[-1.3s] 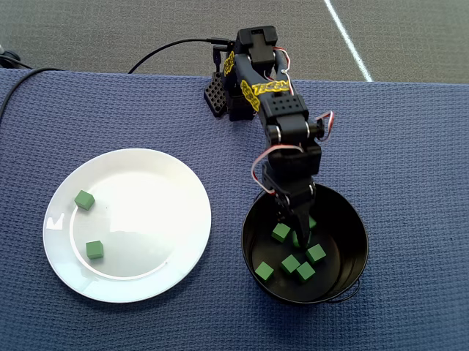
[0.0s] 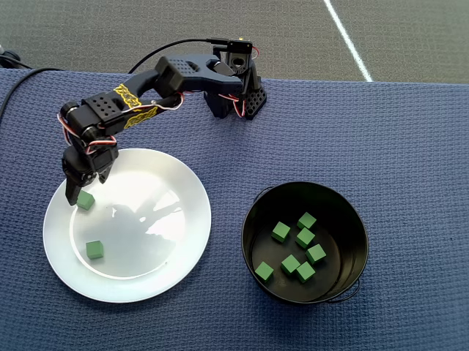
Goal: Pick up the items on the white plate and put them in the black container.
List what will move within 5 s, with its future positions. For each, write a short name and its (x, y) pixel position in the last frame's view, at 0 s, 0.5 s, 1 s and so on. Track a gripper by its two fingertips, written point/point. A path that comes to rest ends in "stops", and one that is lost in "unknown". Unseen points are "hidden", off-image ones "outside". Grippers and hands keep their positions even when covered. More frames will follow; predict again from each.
green cube: (84, 200) (84, 200) (86, 199) (112, 198) (174, 195) (236, 193) (296, 231) (314, 245) stops
black robot gripper: (72, 205)/(102, 183) (72, 204)/(97, 180) (74, 204)/(96, 181) (101, 203)/(119, 182) (164, 199)/(176, 184) (227, 196)/(232, 186) (297, 241)/(290, 224) (334, 246)/(302, 224) (138, 176)/(147, 155) (49, 212)/(70, 191) (79, 244)/(89, 216)

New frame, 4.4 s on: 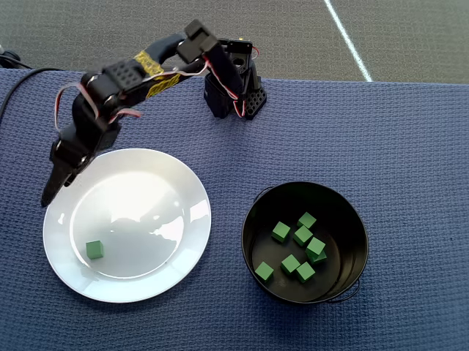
green cube: (95, 249) (95, 249) (95, 249) (95, 249) (94, 247) (97, 240) (127, 232) (190, 225) (253, 218) (274, 223) (267, 238)
black robot gripper: (43, 205)/(67, 186) (73, 237)/(85, 211) (90, 259)/(95, 228) (89, 262)/(95, 231) (89, 258)/(95, 232) (93, 251)/(97, 230) (126, 243)/(127, 225) (193, 236)/(189, 218) (261, 229)/(252, 212) (269, 208)/(263, 195) (237, 177)/(239, 172)

